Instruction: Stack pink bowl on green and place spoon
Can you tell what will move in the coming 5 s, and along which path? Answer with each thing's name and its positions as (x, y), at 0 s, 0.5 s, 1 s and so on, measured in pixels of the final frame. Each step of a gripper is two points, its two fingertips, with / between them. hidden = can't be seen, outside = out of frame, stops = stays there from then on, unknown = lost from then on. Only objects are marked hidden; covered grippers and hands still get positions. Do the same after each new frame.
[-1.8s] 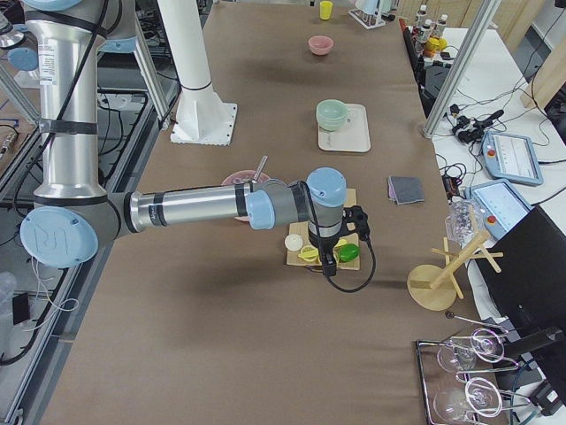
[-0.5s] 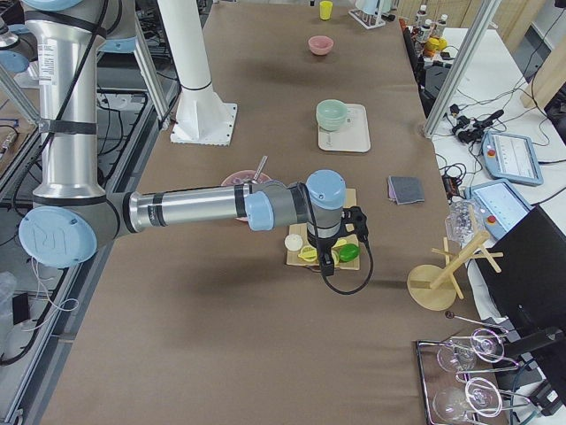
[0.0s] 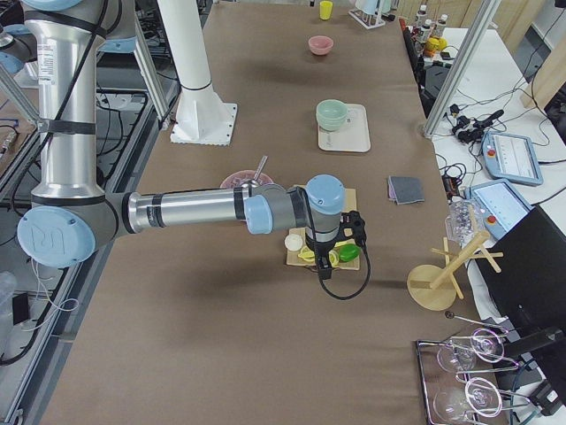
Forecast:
small pink bowl: (321, 45) (321, 45) (321, 45) (321, 45) (321, 45) (321, 45) (321, 45) (327, 48) (336, 58) (342, 73) (335, 91)
robot's left gripper: outside/(310, 5) outside/(309, 6) outside/(309, 6) outside/(311, 7) (316, 6)/(314, 13) (320, 21)/(318, 28) (320, 34)/(319, 40) (323, 40)/(323, 41) (339, 43)/(339, 44) (336, 67)/(336, 68) (328, 86)/(328, 86)
robot's right gripper: (316, 246)/(322, 275) (318, 249)/(324, 277) (318, 247)/(327, 275) (321, 247)/(328, 276) (320, 239)/(326, 266) (323, 230)/(329, 255) (328, 227)/(334, 251) (329, 223)/(336, 246) (330, 208)/(337, 232) (324, 200)/(326, 222) (323, 204)/(324, 226)

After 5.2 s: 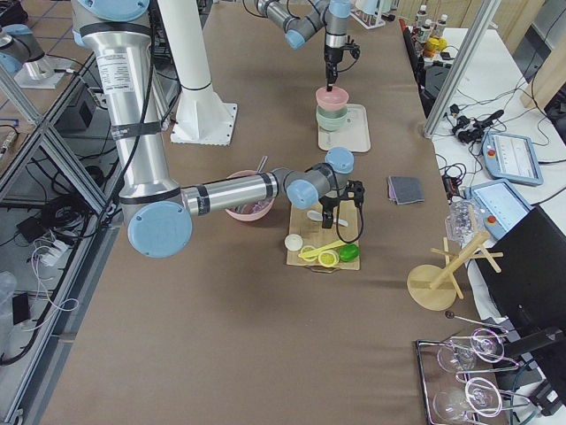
white spoon: (325, 218) (325, 218) (325, 217) (325, 217) (336, 196) (338, 164) (338, 130) (339, 111) stops
robot's left gripper: (327, 91)/(327, 91) (328, 94)/(328, 95) (330, 89)/(332, 95) (331, 87)/(333, 94) (334, 77)/(337, 84) (334, 44)/(333, 51) (330, 31)/(328, 38) (330, 31)/(327, 38) (330, 31)/(327, 39) (332, 25)/(329, 33) (326, 13)/(324, 21)
robot's right gripper: (324, 206)/(325, 227) (326, 205)/(326, 226) (331, 208)/(331, 228) (332, 214)/(331, 223) (340, 200)/(340, 201) (355, 146)/(355, 148) (350, 115)/(350, 116) (344, 105)/(344, 106) (345, 105)/(340, 116) (363, 150)/(359, 170) (362, 218)/(365, 242)

